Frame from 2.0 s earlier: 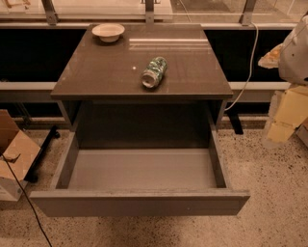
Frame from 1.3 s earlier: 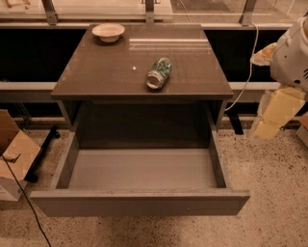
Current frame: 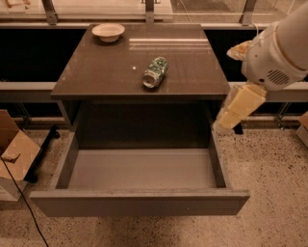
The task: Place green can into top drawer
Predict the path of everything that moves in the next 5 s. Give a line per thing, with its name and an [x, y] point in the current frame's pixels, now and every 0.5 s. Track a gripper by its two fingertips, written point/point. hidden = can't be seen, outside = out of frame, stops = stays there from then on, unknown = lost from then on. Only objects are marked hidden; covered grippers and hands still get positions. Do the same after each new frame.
robot gripper with yellow fingers: [218, 129]/[228, 53] [192, 116]/[209, 48] [180, 108]/[201, 46] [174, 104]/[197, 46] [168, 100]/[193, 46] [155, 96]/[182, 45] [144, 92]/[172, 47] [140, 90]/[169, 50] [138, 88]/[167, 54] [136, 86]/[163, 56] [134, 85]/[160, 58]

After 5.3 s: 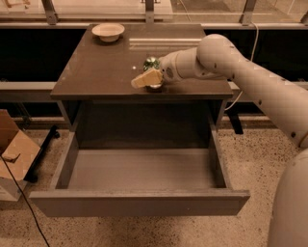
green can: [153, 73] [144, 70] [141, 70] [149, 80] [157, 90] [162, 111] [164, 132] [162, 145] [160, 158] [158, 155] [156, 152]
robot gripper with yellow fingers: [133, 84]/[157, 60] [137, 78]/[148, 64] [139, 76]/[148, 63] [148, 88]/[157, 71] [158, 99]/[165, 78] [163, 120]/[169, 98] [165, 140]/[170, 119] [163, 152]/[169, 134] [159, 165]/[167, 149] [156, 161]/[164, 146] [151, 160]/[162, 141]

